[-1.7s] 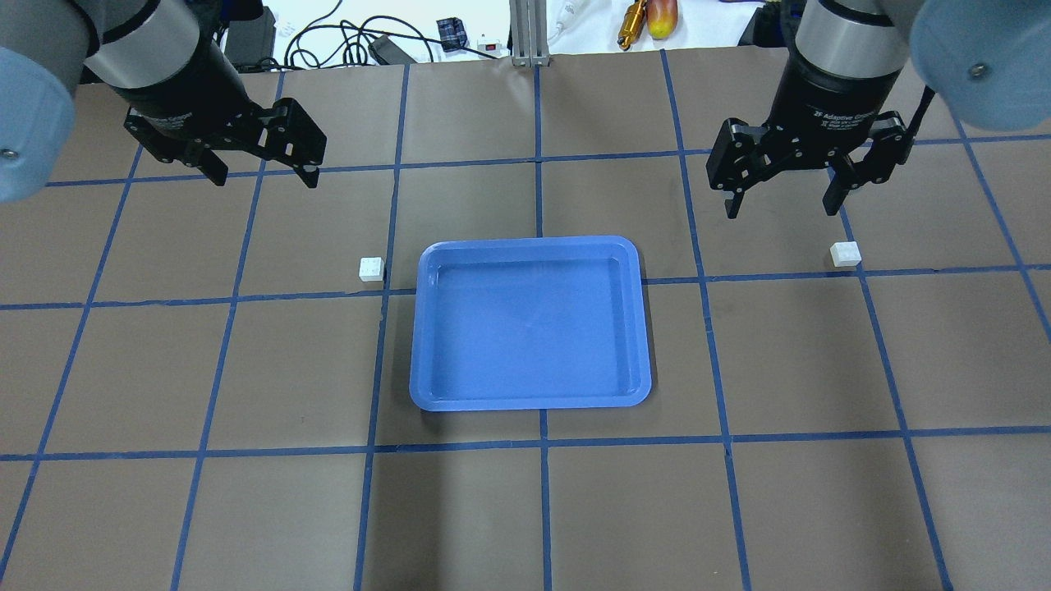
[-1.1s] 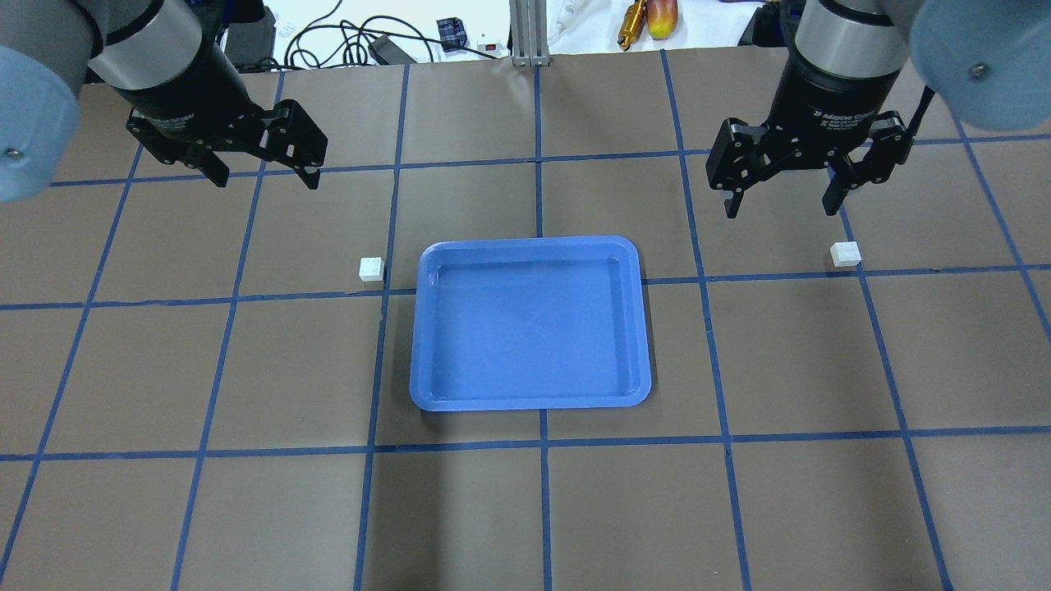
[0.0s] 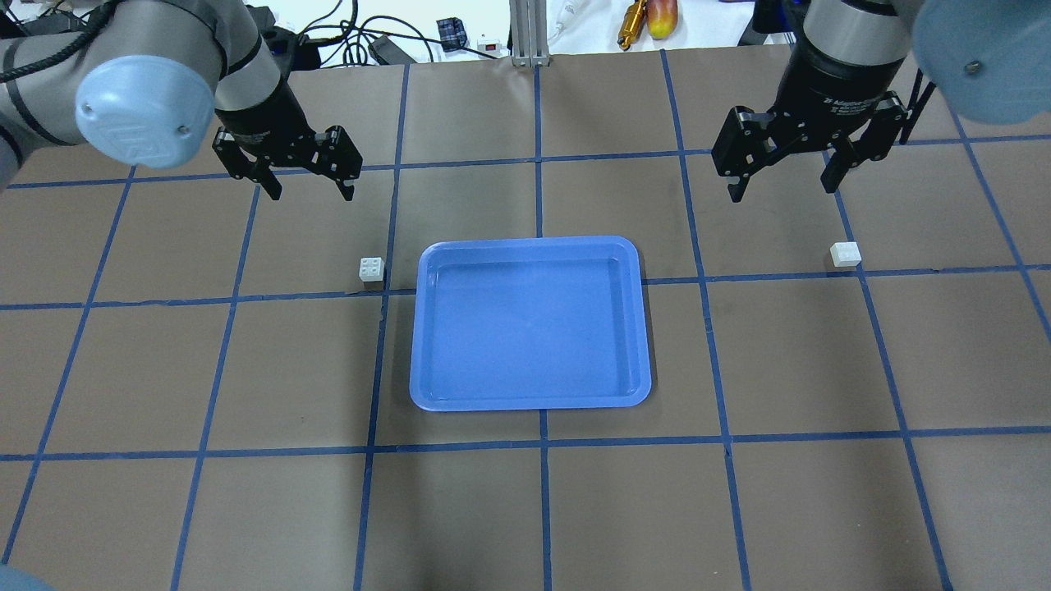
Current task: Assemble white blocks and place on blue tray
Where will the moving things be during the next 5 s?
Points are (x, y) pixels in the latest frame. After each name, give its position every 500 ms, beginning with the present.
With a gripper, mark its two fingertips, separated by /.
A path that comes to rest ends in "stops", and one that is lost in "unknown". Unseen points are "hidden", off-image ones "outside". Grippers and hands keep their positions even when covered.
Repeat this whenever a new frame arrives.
white block: (371, 269) (371, 269) (371, 269) (371, 269) (368, 268) (365, 266) (369, 247) (419, 246) (470, 263) (500, 302) (512, 317)
robot's left gripper: (282, 196)/(348, 196) (313, 234)/(371, 236) (328, 261)/(383, 262) (337, 266)/(387, 267) (348, 269)/(383, 270) (356, 267)/(376, 267) (356, 247)/(377, 247) (414, 244)/(436, 241) (465, 268)/(487, 265) (493, 306)/(515, 303) (505, 322)/(527, 319)
robot's right gripper: (737, 196)/(822, 188) (809, 191)/(873, 165) (885, 197)/(915, 156) (923, 208)/(926, 161) (911, 231)/(892, 182) (889, 243)/(867, 195) (882, 257)/(858, 211) (875, 271)/(852, 226) (869, 274)/(846, 231) (864, 274)/(844, 235) (862, 275)/(844, 239)

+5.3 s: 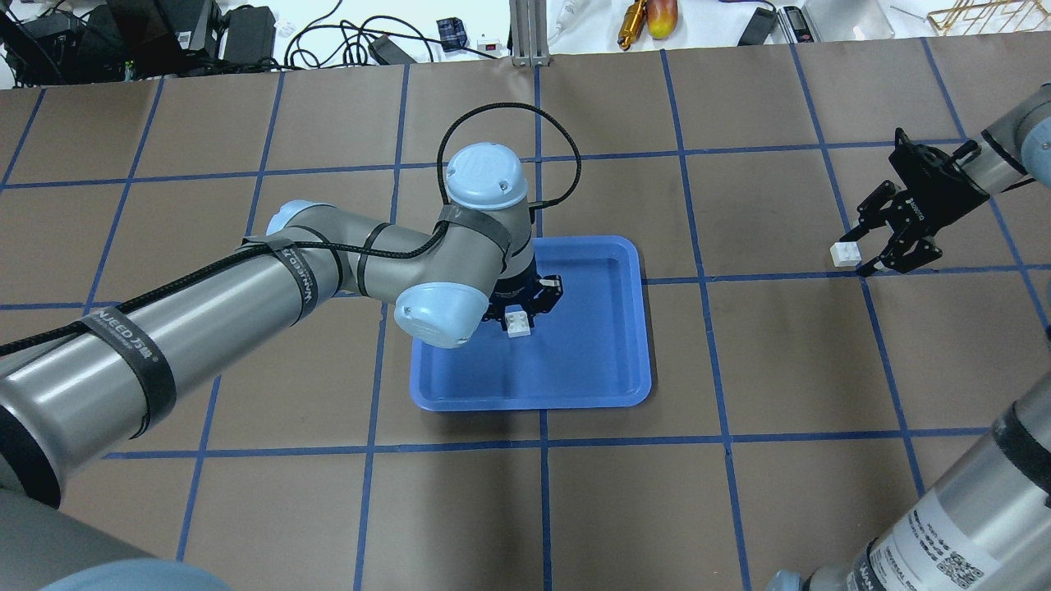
white block: (844, 254) (844, 257) (854, 251) (759, 236) (665, 232) (597, 263) (570, 295) (564, 312) (556, 321) (549, 325) (545, 328)
robot's left gripper: (507, 325)/(529, 322) (495, 327)/(541, 321) (467, 294)/(525, 282) (433, 271)/(492, 254) (424, 287)/(482, 270) (439, 306)/(480, 291) (471, 310)/(476, 308) (481, 317)/(485, 316) (492, 326)/(496, 325) stops
robot's right gripper: (857, 273)/(843, 245) (855, 270)/(847, 253) (864, 262)/(854, 245) (776, 234)/(768, 217) (671, 240)/(666, 223) (595, 276)/(594, 256) (571, 320)/(569, 299) (570, 330)/(568, 309) (560, 332)/(557, 312) (554, 336)/(551, 315) (550, 339)/(547, 318)

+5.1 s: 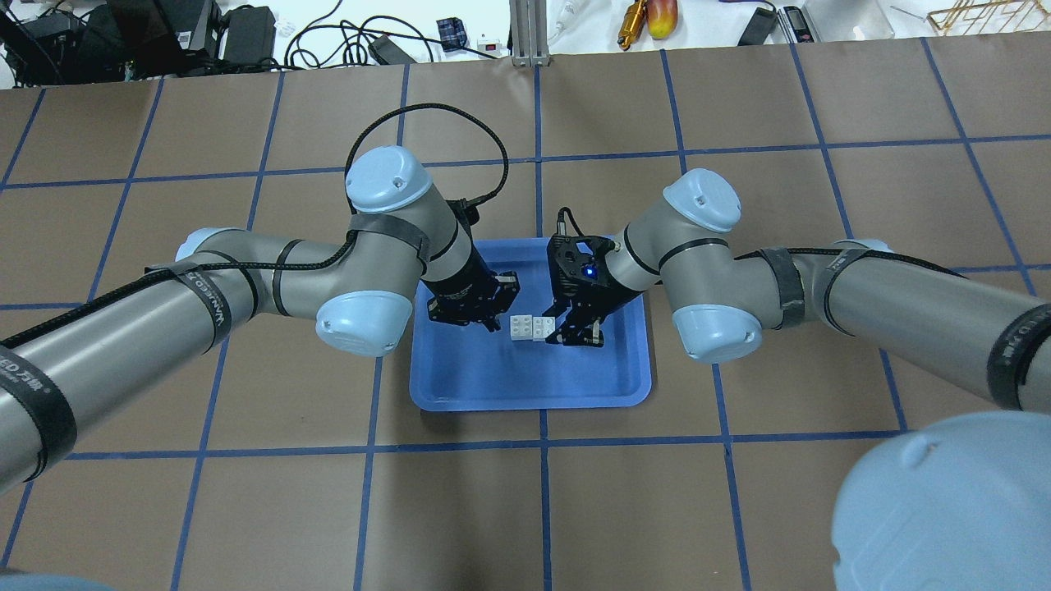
robot's left gripper: (494, 327)/(498, 325) (495, 328)/(499, 326) (495, 328)/(500, 326) (496, 328)/(500, 327) (499, 328)/(503, 326) (505, 329)/(509, 327) (509, 330)/(513, 328) (510, 330)/(514, 329) (512, 327)/(516, 325) (510, 313)/(515, 311) (466, 250)/(474, 248)
robot's right gripper: (549, 340)/(546, 319) (548, 342)/(545, 319) (549, 346)/(547, 310) (549, 342)/(556, 293) (578, 318)/(599, 273) (623, 285)/(656, 249) (659, 261)/(695, 230) (681, 243)/(732, 221) (708, 217)/(778, 208) (721, 201)/(799, 208) (729, 213)/(813, 225)

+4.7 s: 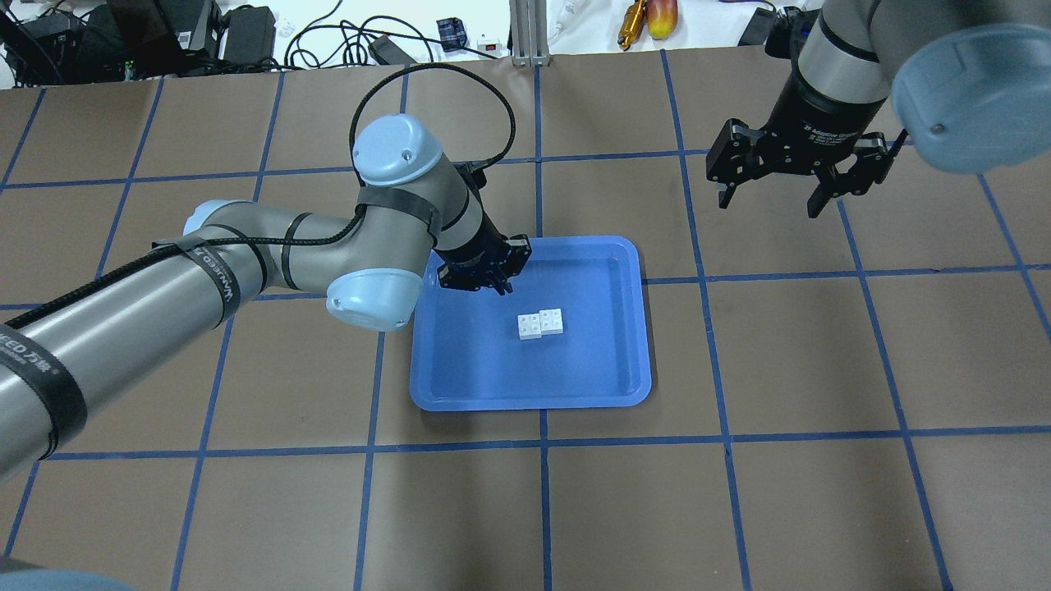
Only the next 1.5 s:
robot's left gripper: (503, 290)/(508, 288) (412, 221)/(421, 220) (288, 191)/(307, 193) (228, 169)/(306, 173)
robot's right gripper: (724, 203)/(806, 212) (731, 218)/(817, 231) (736, 223)/(824, 237) (741, 224)/(831, 238)

